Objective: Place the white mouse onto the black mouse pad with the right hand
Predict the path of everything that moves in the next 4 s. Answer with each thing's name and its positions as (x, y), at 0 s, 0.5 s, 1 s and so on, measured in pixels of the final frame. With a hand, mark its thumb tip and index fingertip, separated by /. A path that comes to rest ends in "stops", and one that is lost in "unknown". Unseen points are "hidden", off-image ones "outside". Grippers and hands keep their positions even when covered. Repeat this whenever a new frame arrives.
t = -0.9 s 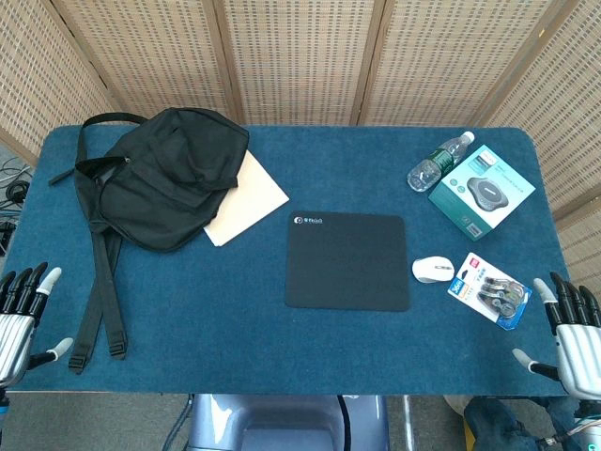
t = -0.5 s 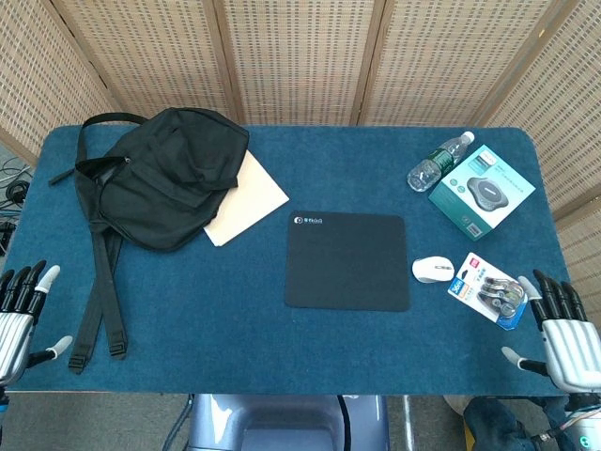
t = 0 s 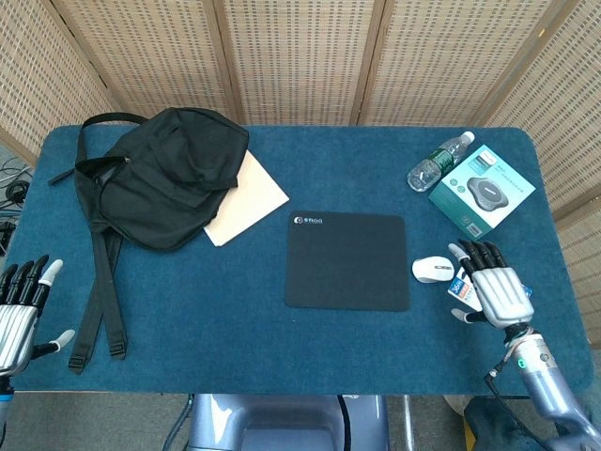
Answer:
white mouse: (433, 270) (433, 270) (433, 270) (417, 267) (357, 274) (342, 270) (341, 265) stops
left hand: (72, 332)/(60, 262) (74, 329)/(63, 260) (70, 327)/(60, 258) (69, 325)/(57, 255) (64, 321)/(49, 250) (60, 316)/(43, 246) (60, 315)/(42, 245) (62, 316)/(47, 246) (67, 321)/(54, 250)
right hand: (453, 311)/(450, 245) (442, 294)/(434, 242) (434, 285)/(428, 248) (420, 281)/(409, 249) (348, 283)/(342, 268) (329, 282)/(322, 275) (327, 276)/(313, 268) (340, 264)/(324, 249) (402, 275)/(383, 235)

